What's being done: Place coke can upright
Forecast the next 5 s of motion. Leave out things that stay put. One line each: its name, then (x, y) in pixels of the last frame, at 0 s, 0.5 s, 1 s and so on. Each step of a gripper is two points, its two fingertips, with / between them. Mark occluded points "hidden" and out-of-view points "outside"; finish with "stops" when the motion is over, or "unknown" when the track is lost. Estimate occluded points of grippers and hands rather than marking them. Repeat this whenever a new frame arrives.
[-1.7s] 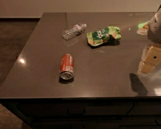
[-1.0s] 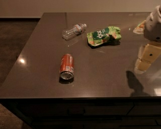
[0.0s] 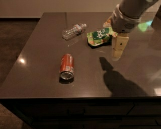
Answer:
red coke can: (67, 67) (67, 67) (67, 67) (67, 67) (67, 67) (67, 67) (67, 67) (68, 66) (69, 61) (73, 51) (78, 43)
robot gripper: (104, 26)/(115, 60) (87, 29)/(104, 59) (73, 35)/(97, 61) (63, 42)/(93, 63) (58, 48)/(92, 64) (55, 54)/(91, 65) (57, 59)/(84, 66) (61, 61)/(78, 65) (63, 55)/(78, 59) (67, 45)/(83, 51) (72, 36)/(87, 43)

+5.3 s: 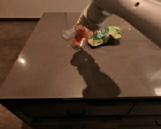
red coke can: (80, 39) (82, 37) (82, 36) (85, 34) (87, 34) (87, 34) (84, 37) (82, 40) (81, 43) (80, 46) (80, 49)
robot gripper: (75, 31)/(89, 39) (77, 28)/(91, 36) (77, 27)/(91, 36) (78, 25)/(93, 33) (80, 25)/(93, 30) (80, 26)/(91, 28) (77, 30)/(88, 28) (75, 34)/(86, 31) (73, 38)/(84, 35) (73, 41)/(84, 38) (73, 44)/(85, 40)

